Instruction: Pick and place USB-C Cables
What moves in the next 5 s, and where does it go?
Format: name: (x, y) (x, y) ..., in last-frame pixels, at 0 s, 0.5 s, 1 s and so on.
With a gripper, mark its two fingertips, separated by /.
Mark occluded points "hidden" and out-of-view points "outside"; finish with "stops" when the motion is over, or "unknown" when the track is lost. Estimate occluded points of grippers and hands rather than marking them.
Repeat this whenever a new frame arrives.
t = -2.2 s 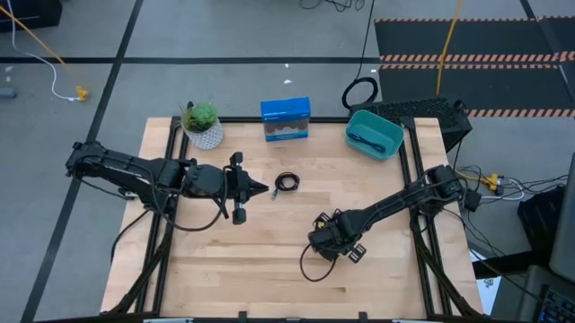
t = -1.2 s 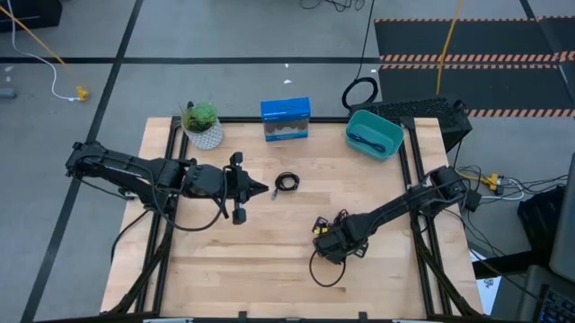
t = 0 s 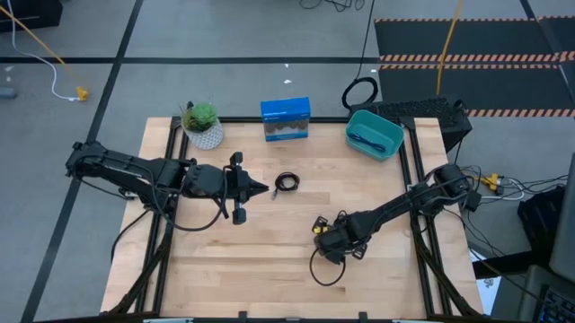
bundled black cable: hidden hidden hidden hidden hidden (372, 170) (376, 152) (376, 142) (378, 135) (376, 139) (374, 142)
robot's right gripper: (331, 241)/(330, 241) (334, 235)/(334, 235) (356, 220)/(356, 219) (354, 208)/(354, 207) (348, 195)/(348, 195) (350, 170)/(350, 170) (356, 148)/(356, 147) (360, 136)/(360, 136) (363, 130)/(363, 129) (362, 134)/(363, 133) (360, 136)/(362, 133)

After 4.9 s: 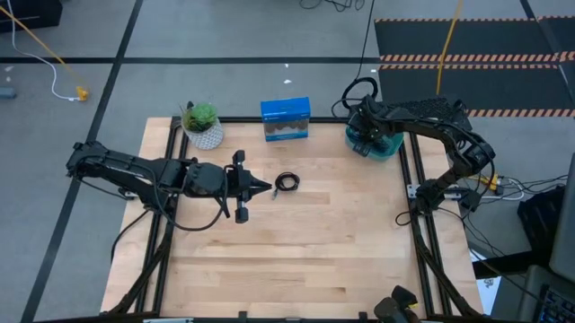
robot's left gripper: (272, 185)/(272, 187) (272, 185)/(272, 187) (272, 186)/(272, 187) (278, 188)/(279, 190) (288, 183)/(289, 186) (289, 177)/(290, 187) (287, 181)/(287, 190) (293, 180)/(293, 189) (289, 183)/(289, 192) (290, 185)/(289, 189) (295, 185)/(295, 187)
robot's right gripper: (361, 136)/(362, 134) (360, 138)/(363, 133) (357, 138)/(362, 132) (349, 159)/(353, 153) (351, 167)/(354, 159) (351, 166)/(354, 159) (349, 165)/(352, 157) stops

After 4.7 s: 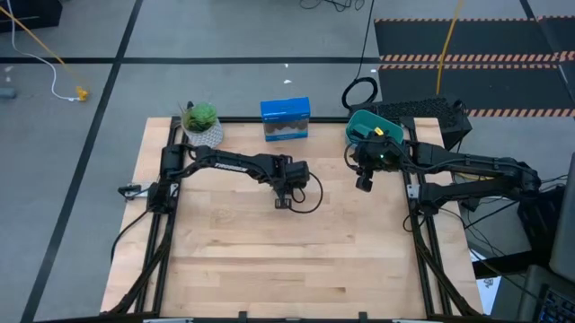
coiled black cable with silver plug: hidden hidden hidden (309, 194) (310, 196) (307, 202) stops
robot's left gripper: (290, 184)/(290, 187) (299, 187)/(299, 190) (305, 196)/(305, 199) (306, 202)/(306, 204) (308, 205)/(307, 208) (307, 210)/(306, 213) (306, 210)/(305, 213) (308, 211)/(307, 214) (309, 213)/(307, 218) (305, 209)/(302, 223) (284, 196)/(283, 203)
robot's right gripper: (347, 163)/(350, 156) (346, 162)/(348, 155) (341, 166)/(342, 157) (331, 181)/(330, 172) (329, 200)/(327, 192) (317, 210)/(316, 204) (317, 210)/(316, 204) (316, 210)/(315, 204) stops

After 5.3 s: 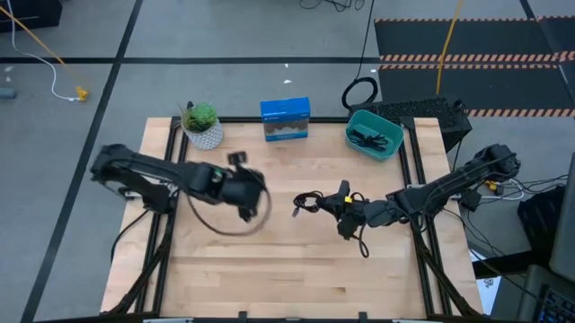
coiled black cable with silver plug: (307, 203) (310, 196) (313, 180) (330, 135) (360, 91) (366, 103) (371, 115) (376, 126) (381, 132) stops
robot's left gripper: (261, 180)/(262, 184) (245, 183)/(245, 187) stops
robot's right gripper: (317, 202)/(317, 200) (320, 195)/(320, 193) (319, 190)/(319, 187) (345, 132)/(347, 130) (374, 98)/(376, 96) (370, 107)/(372, 104) (372, 116)/(373, 114) (373, 121)/(375, 119) (376, 123)/(380, 119) (379, 127)/(385, 122) (359, 137)/(363, 131)

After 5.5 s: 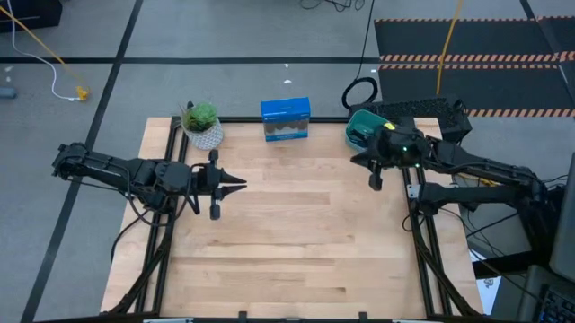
robot's left gripper: (247, 182)/(248, 186) (248, 182)/(248, 185) (248, 178)/(248, 181) (257, 180)/(257, 184) (268, 191)/(268, 191) (259, 206)/(259, 206) (247, 209)/(247, 209) (241, 206)/(241, 207) stops
robot's right gripper: (351, 159)/(351, 157) (356, 163)/(356, 162) (356, 167)/(356, 167) (349, 177)/(349, 177) (347, 195)/(347, 195) (348, 201)/(348, 201) (349, 201)/(349, 201) (352, 202)/(352, 202) (357, 199)/(357, 199) (363, 194)/(363, 194) (361, 192)/(361, 192)

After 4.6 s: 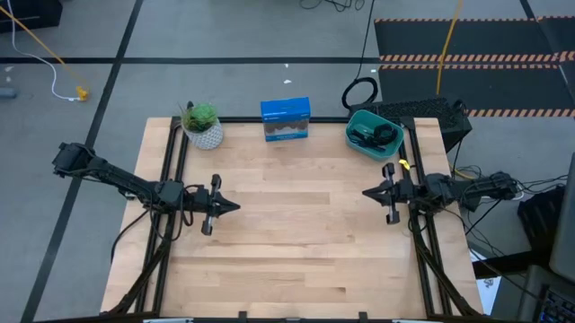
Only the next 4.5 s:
robot's left gripper: (240, 208)/(240, 209) (240, 208)/(240, 208) (241, 207)/(241, 207) (242, 198)/(242, 199) (237, 194)/(237, 195) (230, 194)/(230, 195) (225, 193)/(225, 193) stops

